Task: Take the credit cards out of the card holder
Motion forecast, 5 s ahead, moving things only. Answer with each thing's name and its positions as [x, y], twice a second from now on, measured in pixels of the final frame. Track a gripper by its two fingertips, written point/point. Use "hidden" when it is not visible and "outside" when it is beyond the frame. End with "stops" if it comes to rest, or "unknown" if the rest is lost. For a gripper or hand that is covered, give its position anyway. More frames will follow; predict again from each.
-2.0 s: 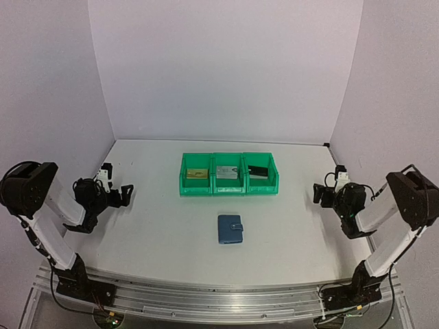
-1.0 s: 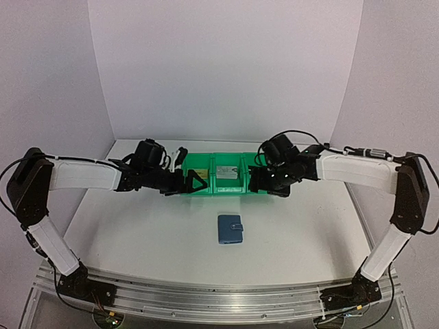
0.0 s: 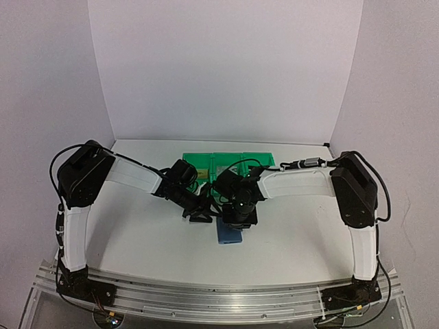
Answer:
blue card holder: [229, 229] [229, 228] [228, 228] [228, 228] [228, 228] [228, 228] [226, 227] [220, 226] [212, 224] [210, 225] [201, 223]
robot's left gripper: [211, 222]/[222, 217] [219, 222]/[221, 221] [219, 221]/[220, 221] [219, 221]/[220, 221] [219, 221]/[220, 221] [219, 221]/[220, 221] [217, 220]/[221, 218] [212, 217]/[222, 213] [204, 216]/[218, 206] [203, 217]/[215, 205] [196, 215]/[202, 210]
robot's right gripper: [230, 227]/[237, 227] [232, 226]/[232, 226] [248, 224]/[251, 225] [238, 196]/[249, 198] [231, 223]/[237, 224] [229, 226]/[240, 229] [227, 226]/[236, 228] [220, 219]/[229, 222] [206, 210]/[214, 214] [193, 210]/[200, 214] [196, 214]/[203, 217]

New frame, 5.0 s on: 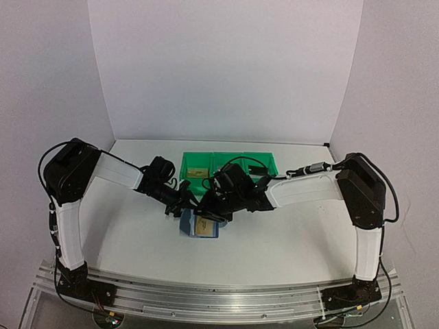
gold credit card: [205, 225] [206, 225] [205, 225] [205, 225] [205, 225] [202, 224] [200, 224] [200, 224] [200, 223] [195, 224] [190, 224]
robot's left gripper: [196, 215]/[202, 210] [187, 215]/[195, 210] [178, 195]/[185, 191] [204, 203]/[211, 198] [195, 228]/[202, 222] [195, 226]/[201, 222] [195, 225]/[198, 223] [192, 226]/[195, 224] [194, 223]/[194, 223] [190, 222]/[190, 222] [182, 223]/[182, 223]
robot's right gripper: [195, 213]/[202, 215] [210, 224]/[214, 225] [212, 225]/[217, 227] [210, 221]/[215, 223] [210, 223]/[215, 225] [209, 223]/[214, 225] stops

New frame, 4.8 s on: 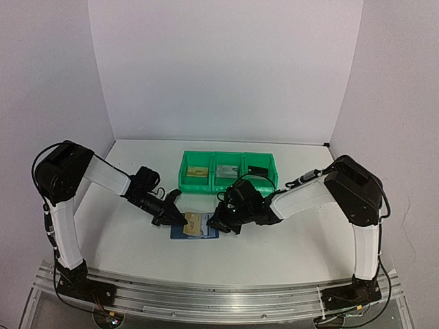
gold credit card: [192, 224] [186, 224] [180, 222] [177, 207] [177, 190] [178, 172] [187, 153] [193, 143] [194, 141] [194, 142] [196, 146]
robot's left gripper: [185, 223]/[185, 223] [178, 222]/[178, 222] [172, 218]/[172, 218] [171, 206]/[171, 206] [169, 187]/[169, 187] [171, 175]/[171, 175] [182, 158]/[183, 158] [189, 146]/[190, 146] [189, 143]/[189, 143] [190, 144]/[190, 144] [190, 149]/[190, 148]
robot's right gripper: [208, 224]/[211, 226] [208, 225]/[210, 227] [207, 225]/[210, 227] [206, 223]/[210, 226] [220, 196]/[232, 199] [201, 160]/[215, 158] [217, 166]/[229, 171] [199, 156]/[206, 166] [200, 157]/[204, 164] [201, 138]/[205, 148] [201, 146]/[201, 146]

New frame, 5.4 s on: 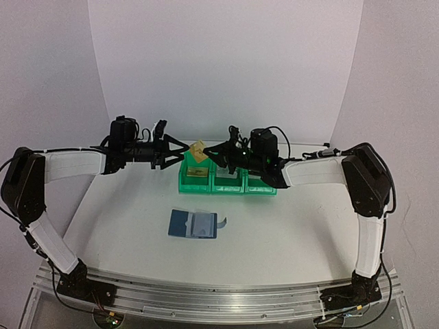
gold credit card: [199, 151] [197, 154] [194, 156] [192, 156] [197, 156] [198, 164] [198, 169] hidden hidden hidden hidden
robot's left gripper: [183, 157]/[187, 148] [175, 162]/[178, 185] [184, 157]/[185, 169] [188, 158]/[188, 159] [195, 158]/[195, 159] [198, 160]/[198, 160] [194, 161]/[194, 161] [195, 164]/[195, 164] [196, 166]/[196, 166] [198, 168]/[198, 168] [199, 166]/[199, 170]
robot's right gripper: [205, 151]/[205, 151] [203, 153]/[203, 153] [199, 157]/[199, 157] [198, 155]/[198, 155] [202, 152]/[206, 161] [258, 139]/[266, 149] [264, 151]/[274, 161] [267, 147]/[277, 155] [268, 159]/[280, 164] stops

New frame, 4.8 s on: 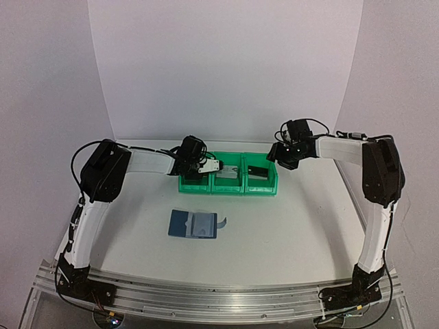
robot's left gripper: [199, 166]/[199, 169] [199, 166]/[199, 173] [199, 168]/[199, 176] [200, 146]/[204, 155] [183, 162]/[189, 178] [164, 219]/[165, 236] [167, 224]/[166, 240] [169, 226]/[168, 240] [170, 226]/[168, 240] [171, 225]/[170, 240] [172, 223]/[171, 240]
robot's right gripper: [267, 158]/[279, 163] [267, 158]/[279, 163] [267, 158]/[278, 163] [265, 152]/[276, 157] [253, 142]/[264, 148] [196, 204]/[211, 208] [199, 219]/[213, 223] [199, 218]/[212, 221] [198, 216]/[209, 218] [193, 221]/[204, 223] [187, 220]/[197, 223]

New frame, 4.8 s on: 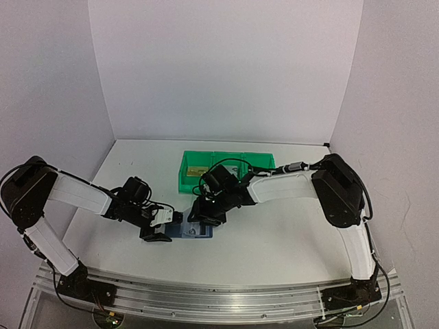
silver credit card: [198, 225] [197, 225] [196, 225] [195, 225] [195, 225] [196, 225] [197, 225] [198, 225] [197, 224] [193, 222] [185, 218]
robot's left gripper: [172, 224]/[170, 240] [172, 223]/[171, 240] [163, 210]/[163, 229] [170, 202]/[170, 215] [182, 218]/[187, 220] [185, 221]/[191, 219] [188, 223]/[191, 221] [190, 224]/[193, 222] [191, 223]/[191, 223] [184, 219]/[185, 219] [175, 214]/[175, 214]
robot's right gripper: [189, 220]/[199, 224] [182, 214]/[190, 217] [172, 215]/[180, 219] [173, 212]/[182, 216] [196, 203]/[205, 207] [202, 217]/[208, 219] stops

